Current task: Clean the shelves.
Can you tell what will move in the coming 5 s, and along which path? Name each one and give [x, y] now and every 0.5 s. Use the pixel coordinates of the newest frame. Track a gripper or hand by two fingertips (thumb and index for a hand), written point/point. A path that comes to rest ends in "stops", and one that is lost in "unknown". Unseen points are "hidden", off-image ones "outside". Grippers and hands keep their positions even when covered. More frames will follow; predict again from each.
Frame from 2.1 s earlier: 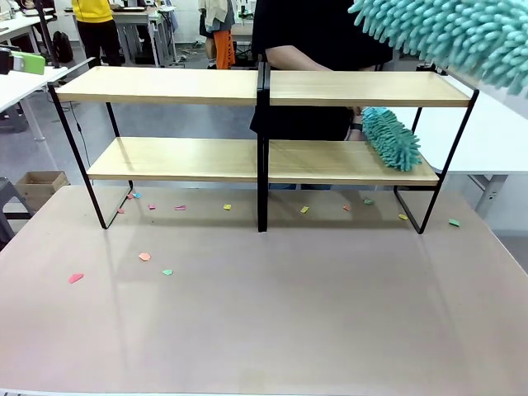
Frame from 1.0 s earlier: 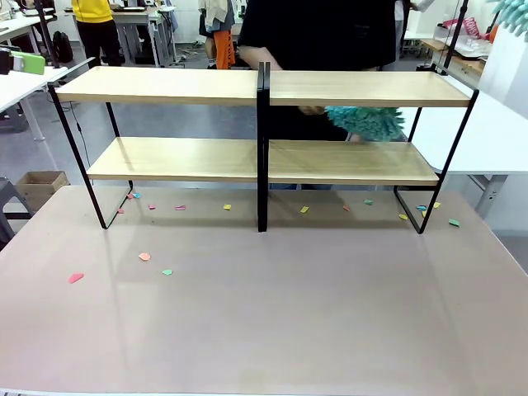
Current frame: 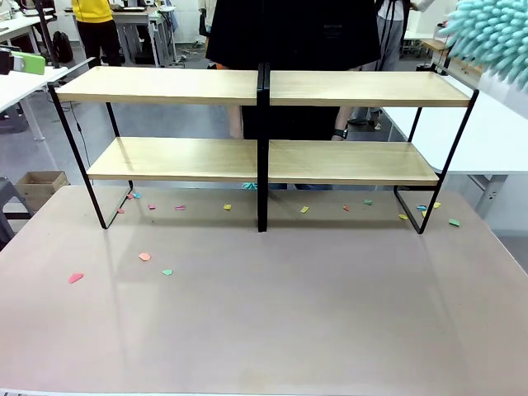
turquoise microfiber duster: [512, 45] [493, 192] [466, 276] [425, 266] [379, 257] [364, 253] [352, 246] [353, 239] [441, 295] [450, 282] [390, 262]
teal microfiber duster: [252, 175] [248, 180] [240, 171] [226, 139] [216, 115] [236, 148] [240, 169] [227, 172] [197, 171] [163, 168] [148, 168]
pink paper scrap: [180, 207] [180, 207] [180, 207] [180, 207] [180, 207] [180, 207] [180, 207] [180, 207] [180, 207] [139, 202] hidden
small pink paper scrap: [152, 207] [152, 207] [152, 207] [152, 207] [152, 207] [152, 207] [152, 207] [152, 207] [152, 207] [139, 206] hidden
red paper scrap: [120, 210] [120, 210] [120, 210] [120, 210] [120, 210] [120, 210] [120, 210] [120, 210] [120, 210] [120, 210] [104, 214]
hand on the left: [244, 165]/[241, 176] [239, 174]/[235, 183] [230, 160]/[225, 169] [215, 110]/[211, 120] [204, 69]/[200, 80] [226, 107]/[222, 117] [232, 129]/[226, 137] [222, 134]/[214, 140] [205, 134]/[196, 138] [183, 134]/[173, 135] [177, 135]/[166, 137]
hand on the right: [329, 163]/[332, 173] [331, 174]/[335, 184] [331, 178]/[336, 187] [331, 169]/[334, 179] [331, 161]/[334, 172] [331, 157]/[334, 168] [329, 157]/[333, 167] stops
robot's right gripper: outside outside outside outside [425, 280]/[420, 282] [414, 279]/[410, 281] [390, 271]/[386, 272] [396, 268]/[392, 269] [511, 311]/[508, 313] outside [436, 285]/[433, 287]

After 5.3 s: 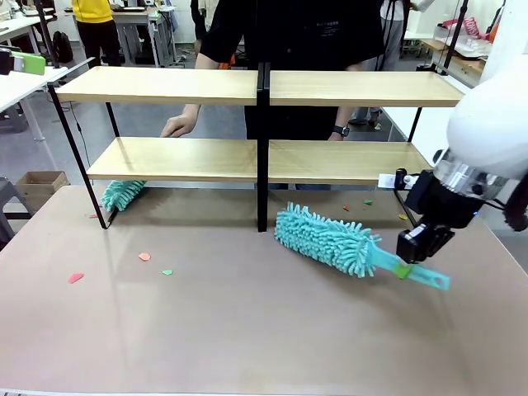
turquoise microfiber duster: [354, 249] [337, 238] [376, 226] [396, 219] [415, 211] [405, 217] [443, 248] [500, 284] [502, 210] [503, 168] [503, 175]
teal microfiber duster: [139, 168] [134, 158] [162, 140] [200, 158] [239, 175] [239, 179] hidden hidden hidden [255, 177] [267, 178]
orange paper scrap: [346, 208] [346, 208] hidden hidden hidden hidden hidden [415, 206] stops
green paper scrap: [368, 202] [368, 202] hidden hidden hidden hidden [423, 200] stops
yellow paper scrap: [403, 217] hidden hidden hidden hidden hidden hidden [424, 214] stops
hand on the left: [173, 136]/[161, 138] [177, 134]/[165, 133] [188, 131]/[177, 130] [214, 147]/[205, 151] [239, 163]/[233, 172] [235, 173]/[231, 182] [234, 181]/[229, 189] [237, 179]/[232, 187] [244, 169]/[240, 178] [252, 163]/[248, 173] [261, 162]/[259, 172]
hand on the right: [326, 158]/[329, 168] [326, 158]/[329, 168] [326, 158]/[329, 169] [325, 160]/[328, 170] [324, 161]/[328, 172] [327, 170]/[331, 180] [330, 179]/[334, 188] [332, 178]/[337, 187] [329, 165]/[333, 175] [331, 157]/[335, 168] [341, 158]/[344, 168]
robot's right gripper: [401, 276]/[397, 277] [373, 269]/[369, 269] [400, 256]/[395, 255] [443, 248]/[437, 247] [429, 233]/[423, 232] [418, 233]/[413, 232] outside outside outside outside outside

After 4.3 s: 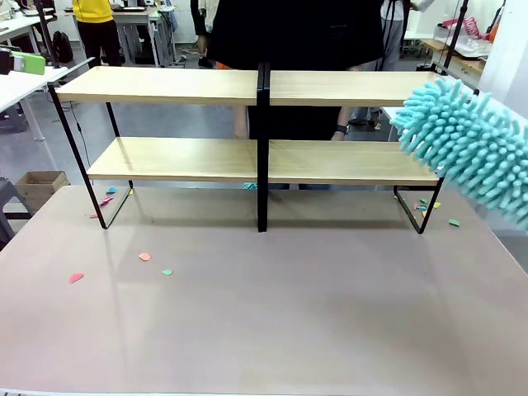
turquoise microfiber duster: [503, 165] [503, 172] [503, 176] [503, 177] [503, 177] [498, 197] [457, 275] [434, 291] [436, 293] [426, 300] [424, 304]
teal microfiber duster: [250, 177] [262, 178] [269, 178] [273, 178] stops
hand on the left: [248, 163]/[244, 173] [257, 162]/[255, 172] [263, 162]/[262, 172] stops
hand on the right: [328, 157]/[331, 167] [337, 157]/[340, 168] [343, 158]/[347, 169] stops
robot's left gripper: [43, 73]/[20, 60] [43, 73]/[20, 60] [43, 73]/[20, 60] [43, 73]/[20, 60] [43, 73]/[20, 60] [49, 80]/[27, 68] [85, 190]/[78, 203] [59, 201]/[61, 240] [61, 205]/[63, 243] [57, 202]/[59, 240] [58, 202]/[59, 240]
robot's right gripper: outside outside outside outside outside outside outside [514, 315]/[516, 314] [514, 316]/[520, 311] [501, 296]/[499, 288] [523, 229]/[521, 210]

